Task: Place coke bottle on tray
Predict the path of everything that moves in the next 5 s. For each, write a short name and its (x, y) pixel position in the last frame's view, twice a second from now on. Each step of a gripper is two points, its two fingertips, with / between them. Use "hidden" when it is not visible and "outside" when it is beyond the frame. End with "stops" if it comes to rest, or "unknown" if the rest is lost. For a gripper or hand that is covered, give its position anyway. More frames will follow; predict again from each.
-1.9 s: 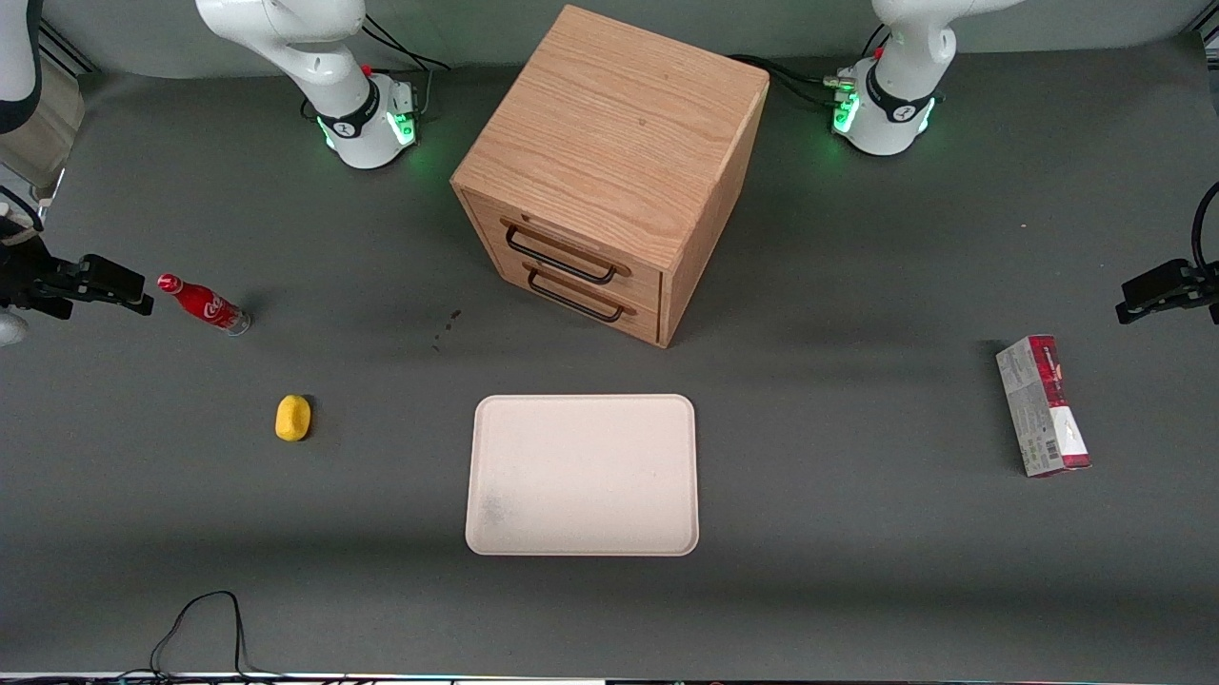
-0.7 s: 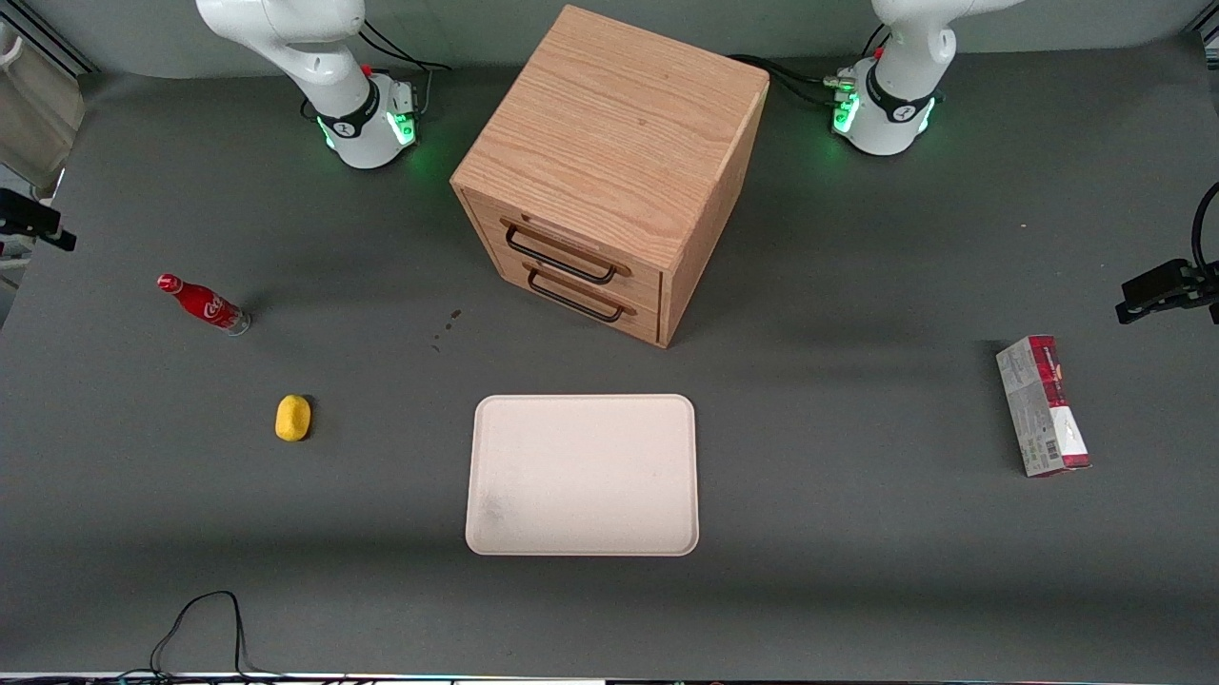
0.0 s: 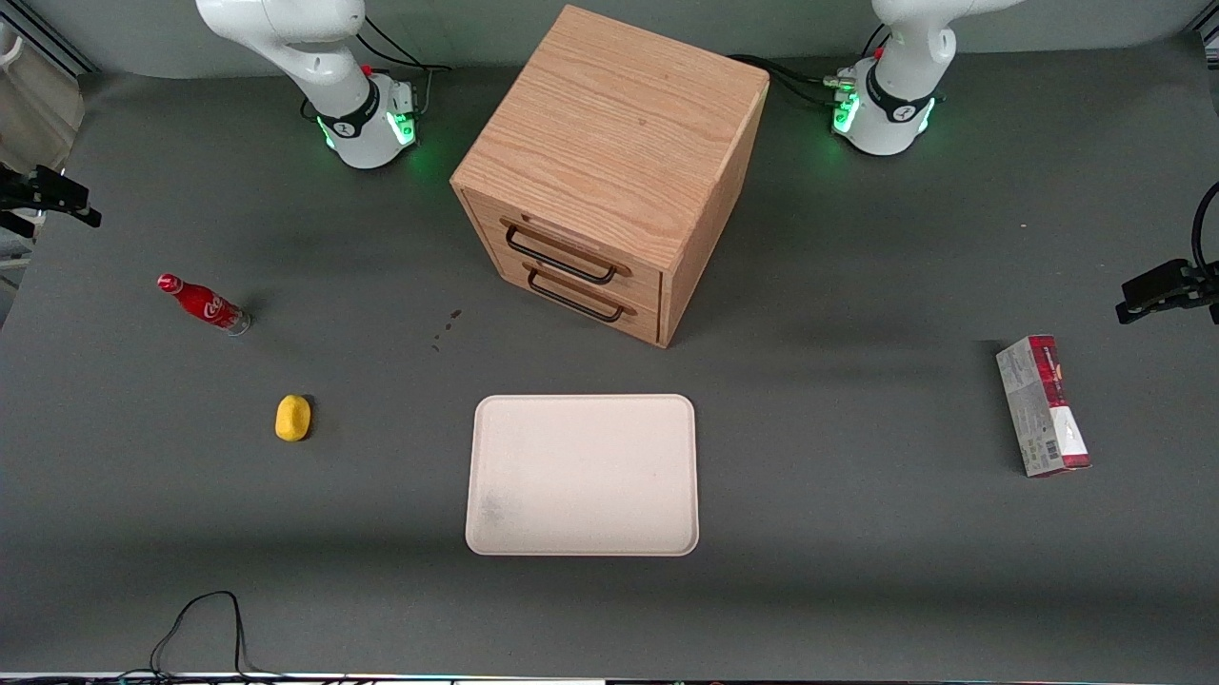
red coke bottle: (208, 306) (208, 306) (208, 306) (208, 306) (208, 306) (208, 303) (121, 288) (61, 280) (162, 327) (334, 395) (432, 388)
gripper: (36, 233)/(97, 223) (100, 272)/(155, 263) (140, 293)/(191, 287) (149, 291)/(199, 285) (166, 292)/(192, 288) (169, 288)/(186, 285) (71, 281)/(92, 277) outside (88, 332)/(117, 322) (301, 383)/(325, 374) (395, 370)/(419, 360)

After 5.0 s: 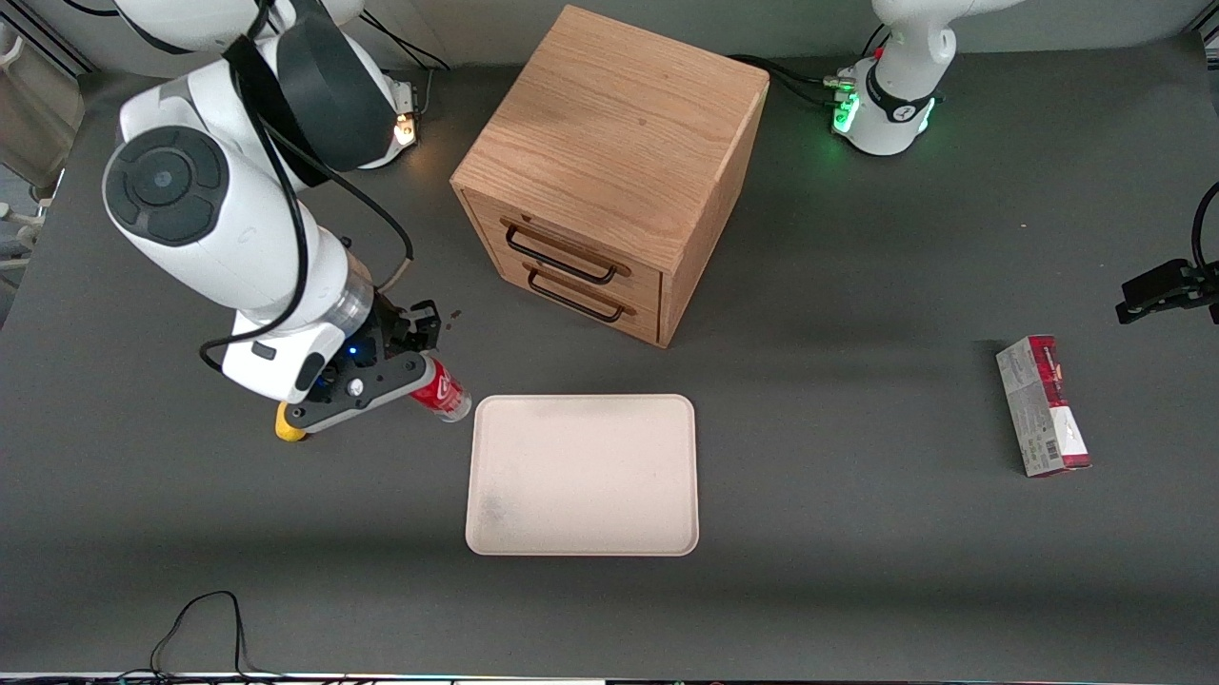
red coke bottle: (434, 388) (450, 422) (467, 455) (483, 489) stops
gripper: (396, 371)/(420, 361) (439, 445)/(460, 437) (455, 472)/(474, 465) (458, 484)/(477, 476) (440, 491)/(491, 472) (358, 438)/(425, 417) (219, 355)/(299, 343) (102, 325)/(178, 321) (87, 320)/(162, 317) (80, 316)/(155, 314) (74, 315)/(148, 315)

